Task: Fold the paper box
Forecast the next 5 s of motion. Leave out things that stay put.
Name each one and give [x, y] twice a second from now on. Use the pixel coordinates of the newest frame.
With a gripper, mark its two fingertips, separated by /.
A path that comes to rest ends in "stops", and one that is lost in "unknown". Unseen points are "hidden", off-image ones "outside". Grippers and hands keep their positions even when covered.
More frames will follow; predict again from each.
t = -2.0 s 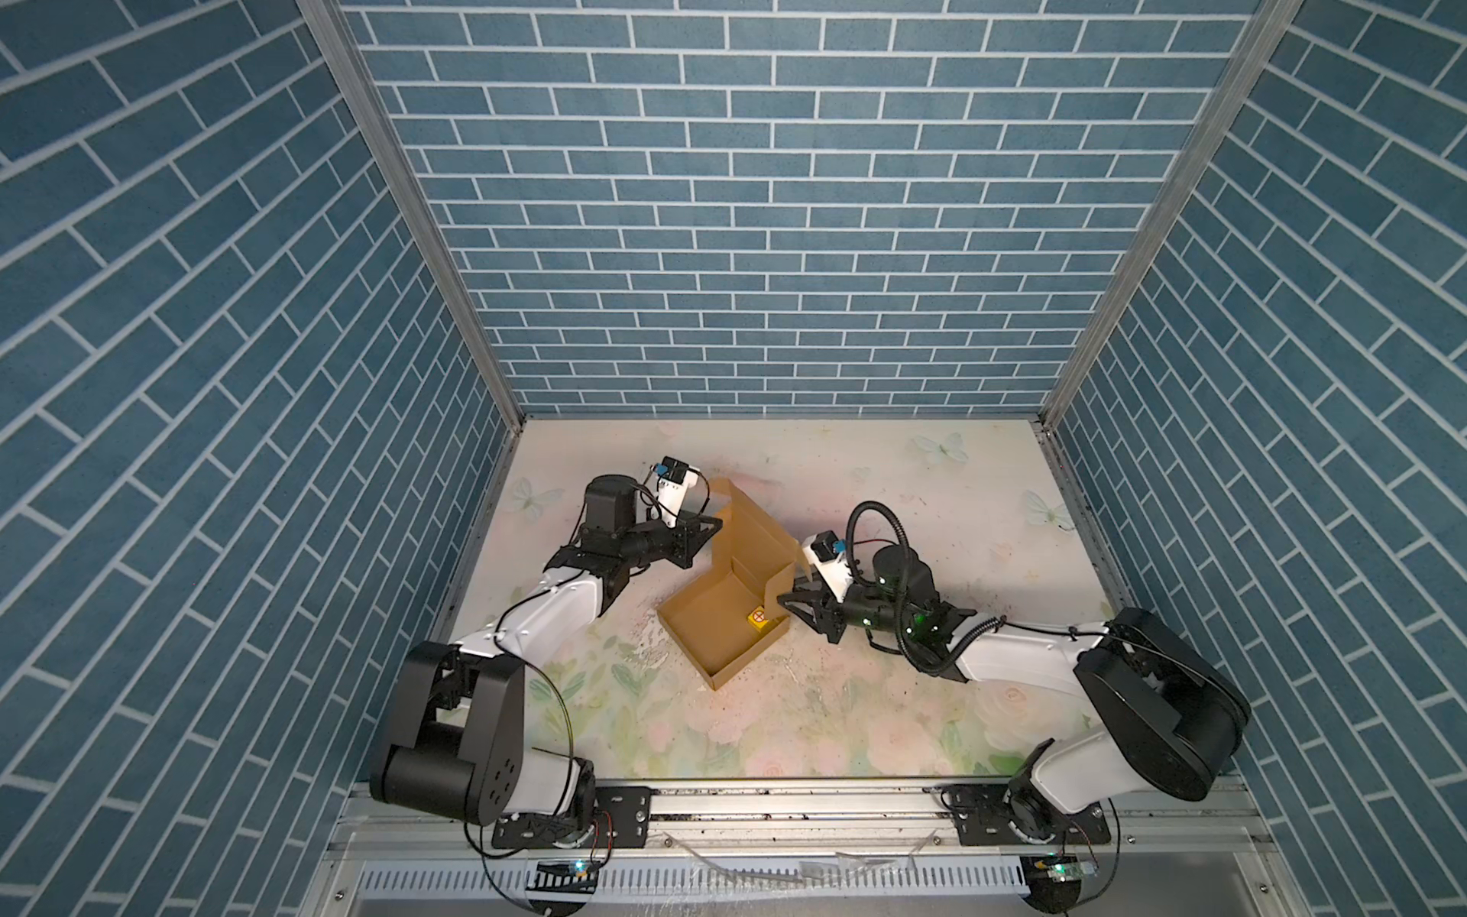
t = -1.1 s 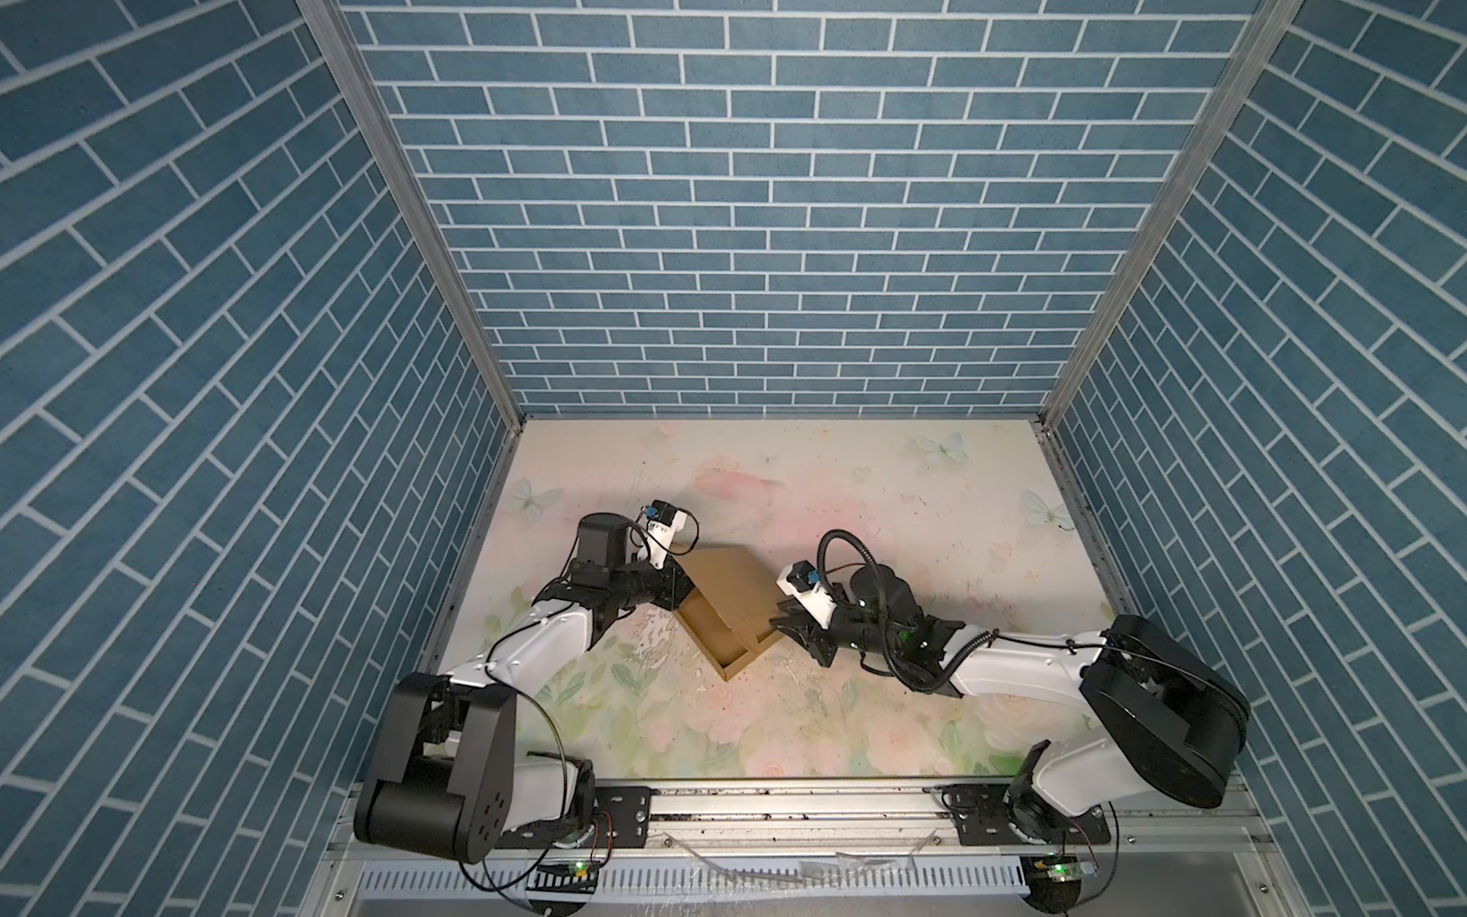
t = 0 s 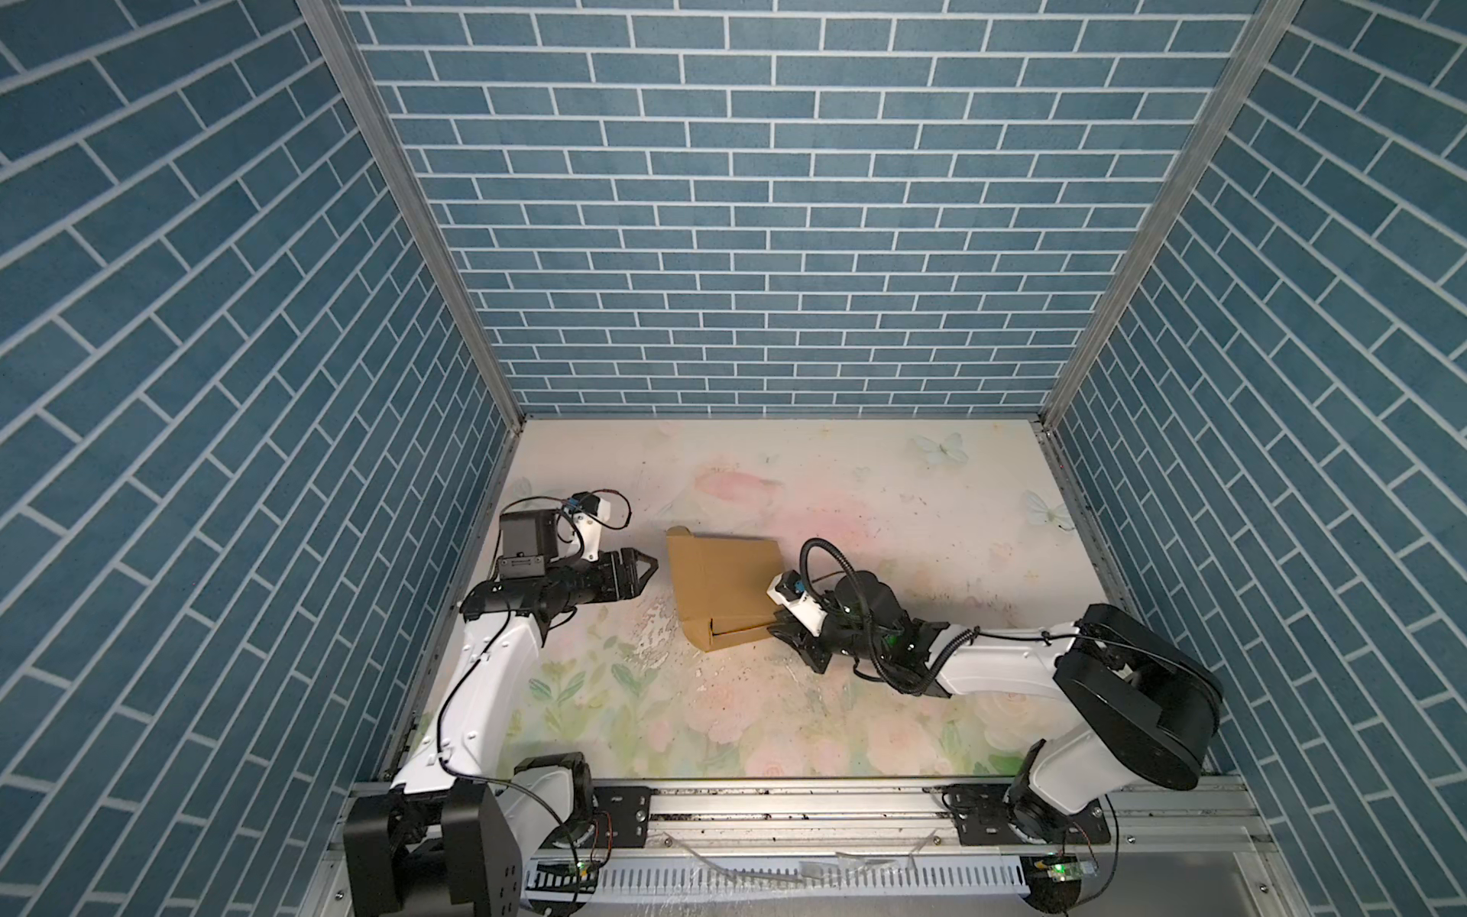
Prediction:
left gripper: [658, 562]/[658, 566] [681, 571]/[681, 575] [674, 578]/[674, 582] [674, 578]/[674, 582] [668, 566]/[668, 571] [660, 560]/[660, 565] [658, 559]/[658, 564] [658, 547]/[658, 551] [698, 519]/[696, 524] [732, 537]/[728, 542] [738, 545]/[733, 549]
right gripper: [768, 630]/[777, 614] [770, 619]/[782, 603] [740, 564]/[749, 552] [724, 573]/[733, 562] [728, 583]/[737, 571] [714, 599]/[723, 588] [709, 596]/[718, 584] [714, 564]/[723, 555] [741, 583]/[752, 574] [766, 642]/[773, 622] [762, 657]/[776, 626]

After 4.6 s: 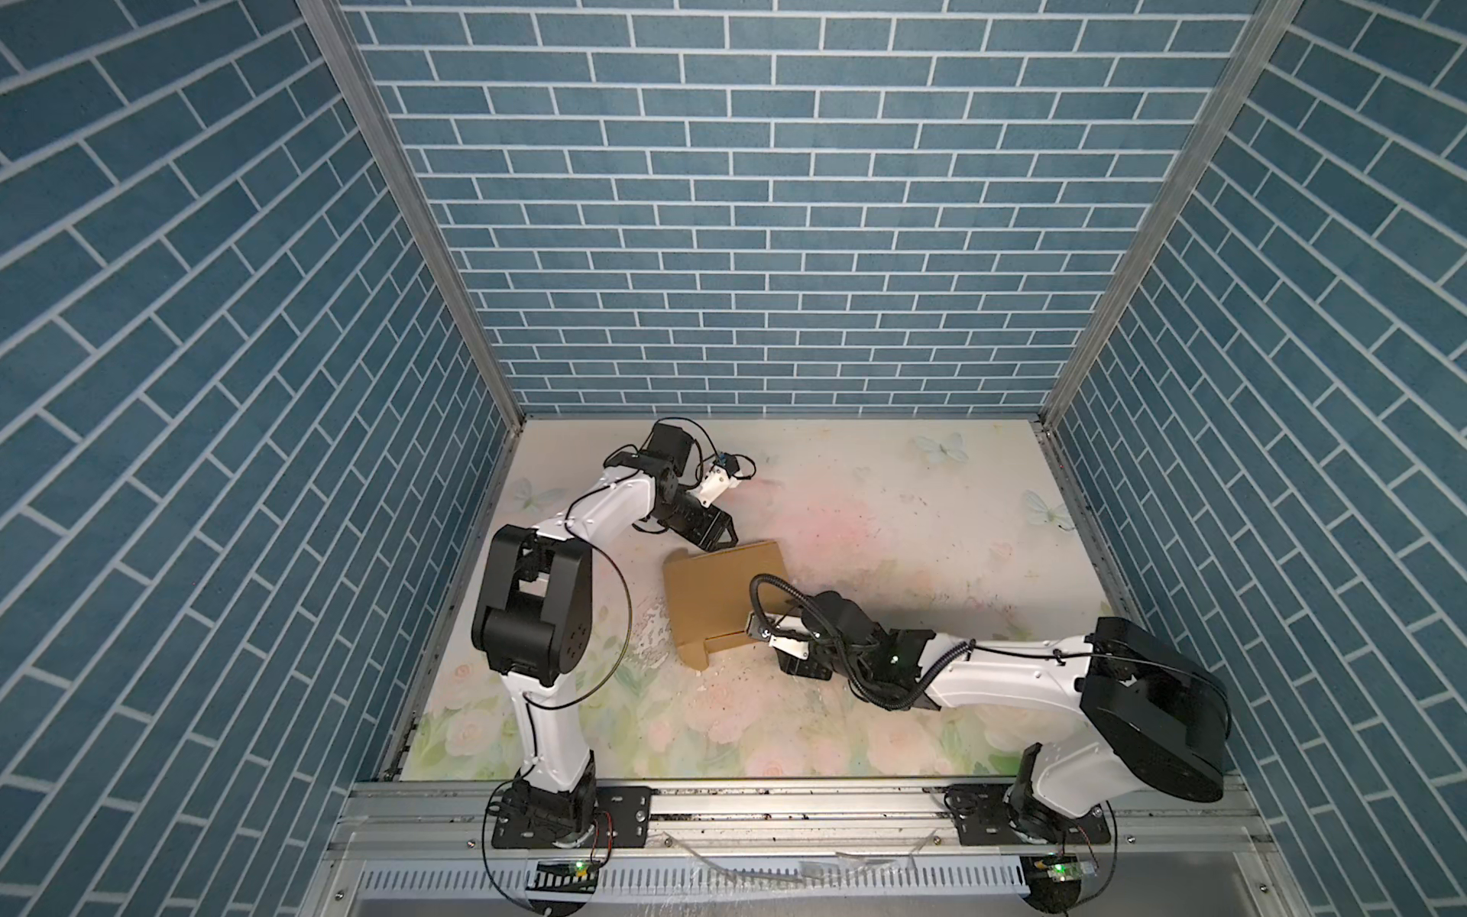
brown paper box: [729, 601] [732, 601] [735, 601] [739, 600] [743, 598] [747, 595] [749, 589] [747, 576] [746, 563] stops
left gripper: [738, 543]/[733, 548] [738, 545]/[733, 550] [738, 547]/[733, 551] [738, 548]/[734, 553] [739, 549]/[735, 553] [740, 550]/[735, 554] [732, 543]/[729, 547] [713, 523]/[710, 528] [693, 504]/[692, 509] [686, 494]/[686, 499] [700, 498]/[698, 502]
right gripper: [770, 656]/[777, 633] [760, 657]/[775, 624] [750, 659]/[774, 615] [744, 659]/[773, 606] [751, 655]/[775, 599] [759, 651]/[778, 591] [763, 641]/[781, 584] [763, 623]/[784, 576] [763, 605]/[787, 569] [765, 599]/[790, 570] [768, 611]/[795, 585]

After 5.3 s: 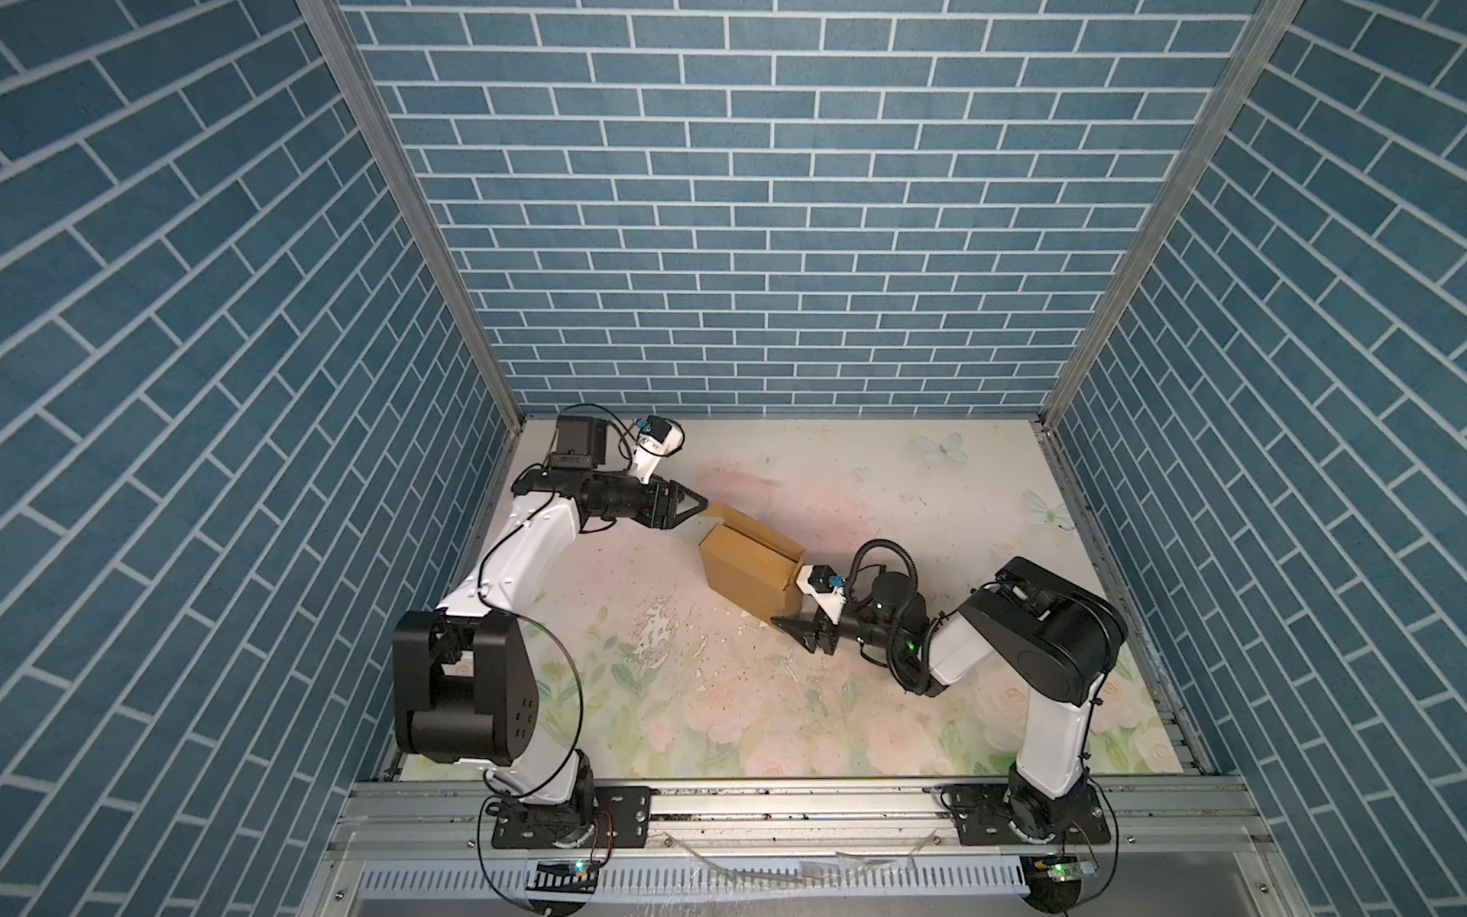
right gripper: [770, 619]/[798, 594] [772, 608]/[802, 583] [768, 587]/[802, 564] [766, 585]/[798, 564] [768, 580]/[802, 559] stops

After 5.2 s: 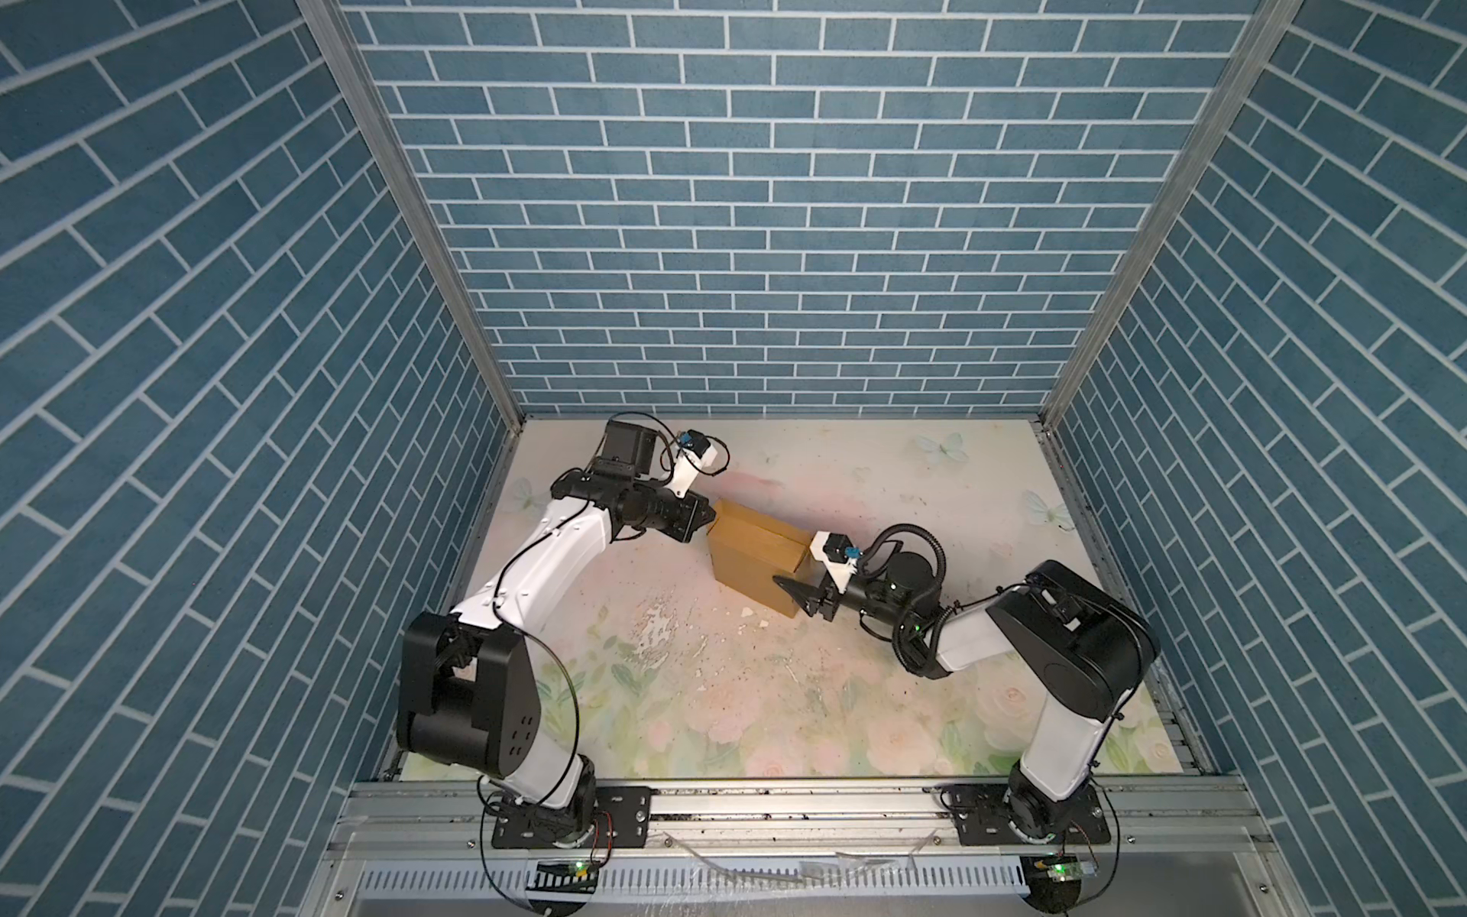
right gripper: [773, 578]/[811, 550] [800, 585]/[825, 548] [828, 574]/[852, 550] [834, 562]/[850, 538] [821, 558]/[830, 530] [815, 562]/[820, 531] [814, 565]/[819, 536] [810, 558]/[816, 536] stops

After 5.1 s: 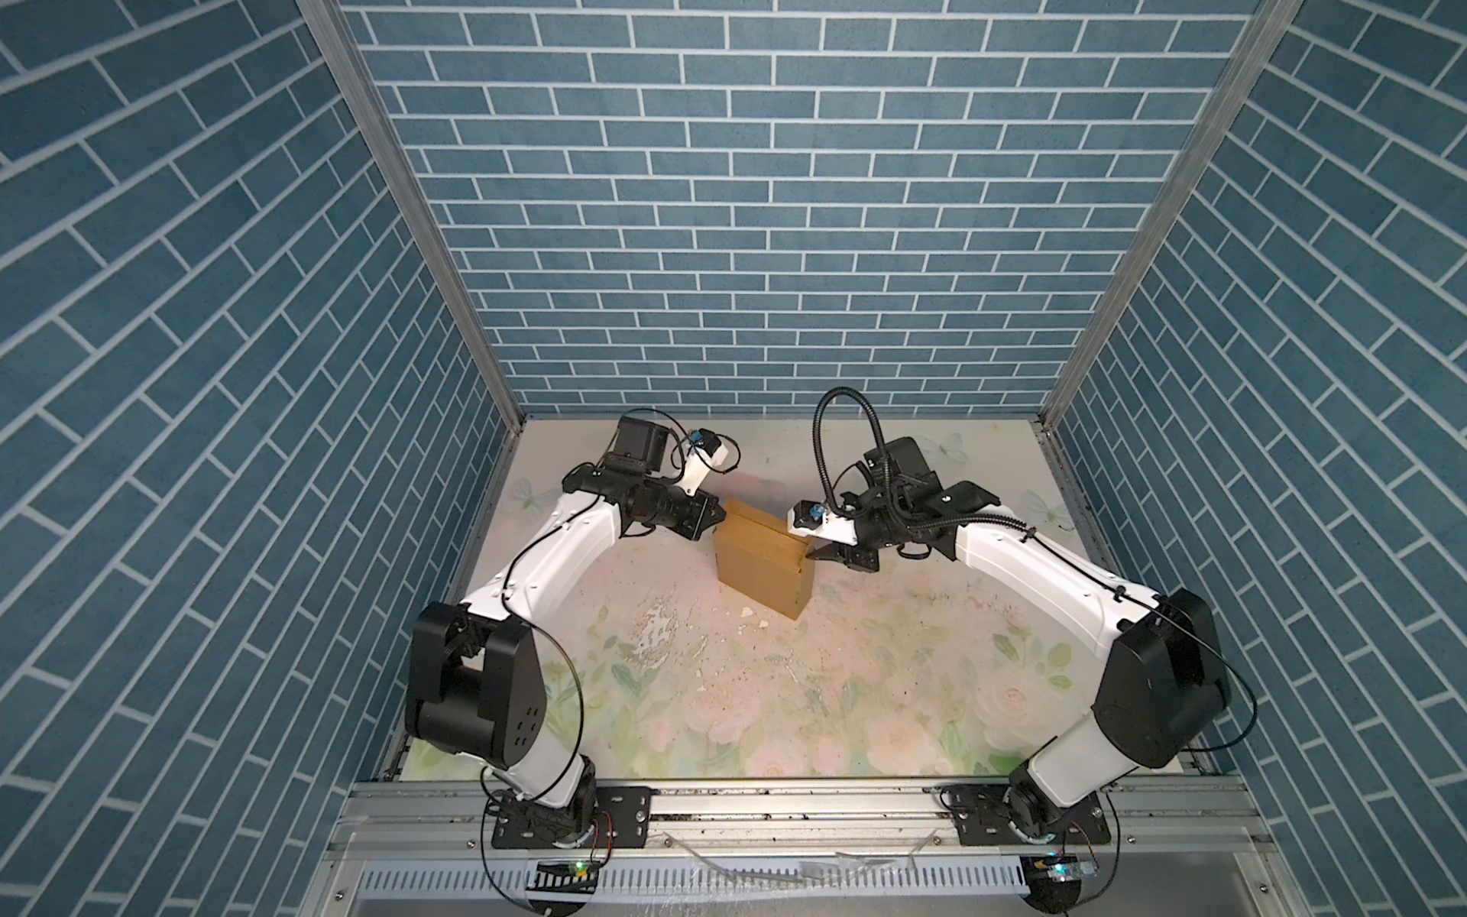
right gripper: [805, 557]/[811, 541] [805, 559]/[811, 541] [816, 559]/[816, 543] [811, 552]/[813, 534] [804, 550]/[806, 539] [808, 548]/[812, 537] [834, 543]/[841, 527] [819, 554]/[819, 539] stops

